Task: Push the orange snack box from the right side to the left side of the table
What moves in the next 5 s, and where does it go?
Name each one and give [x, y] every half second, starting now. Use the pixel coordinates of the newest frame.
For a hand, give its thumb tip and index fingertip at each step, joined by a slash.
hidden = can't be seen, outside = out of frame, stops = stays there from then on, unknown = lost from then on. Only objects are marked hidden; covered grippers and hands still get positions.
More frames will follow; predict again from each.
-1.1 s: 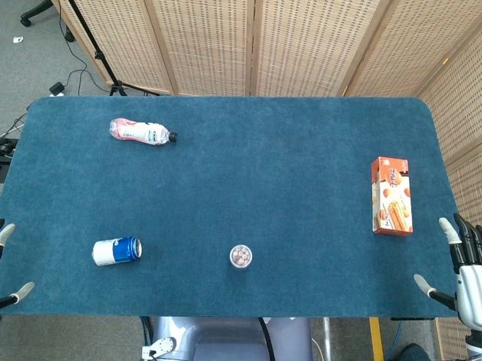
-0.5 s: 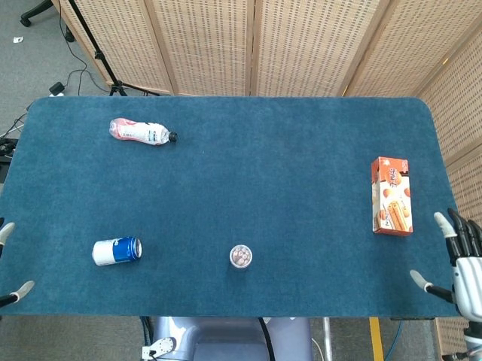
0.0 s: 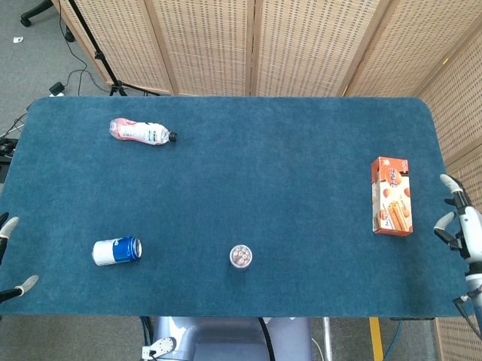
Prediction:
orange snack box: [392, 196] [392, 196] [391, 196] [385, 195] [354, 193] [325, 191] [292, 194] [263, 198] [240, 201] [233, 202] [233, 202]
left robot hand: [38, 277]/[17, 218] [37, 276]/[19, 217] [36, 276]/[17, 218] [36, 277]/[16, 218] [35, 277]/[14, 218] [33, 274]/[10, 215] [32, 272]/[8, 214] [31, 271]/[8, 213] [32, 270]/[9, 212] [39, 264]/[22, 206] [62, 239]/[59, 184]
right robot hand: [453, 214]/[441, 175] [447, 199]/[433, 172] [434, 208]/[419, 189] [415, 208]/[398, 191] [386, 205]/[368, 188] [358, 203]/[339, 186] [323, 202]/[304, 186] [293, 206]/[275, 191] [273, 208]/[255, 192] [286, 197]/[271, 171] [348, 210]/[359, 154]

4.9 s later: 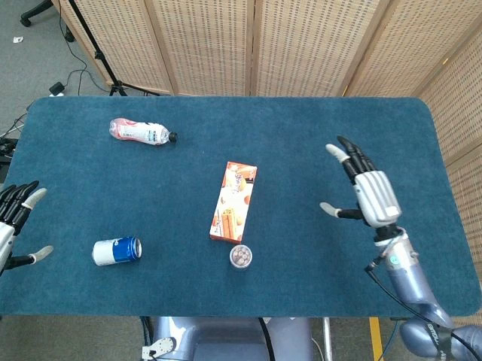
orange snack box: [233, 202] [233, 202] [233, 202] [233, 202] [233, 202] [233, 202] [228, 201] [201, 197] [167, 195] [129, 196] [116, 198]
left robot hand: [52, 247]/[45, 190] [117, 214]/[133, 180] [191, 206]/[223, 195] [237, 218]/[267, 210] [260, 222]/[283, 217] [258, 224]/[274, 224] [244, 219]/[257, 220] [215, 212]/[228, 211] [180, 210]/[195, 208] [140, 210]/[155, 208] [133, 202]/[158, 187]
right robot hand: [321, 205]/[327, 146] [399, 227]/[427, 175] [411, 237]/[448, 186] [417, 236]/[457, 185] [421, 235]/[464, 183] [426, 235]/[471, 184] [425, 236]/[471, 184] [422, 237]/[467, 186] [420, 238]/[465, 186] [419, 238]/[464, 187] [414, 240]/[456, 188]

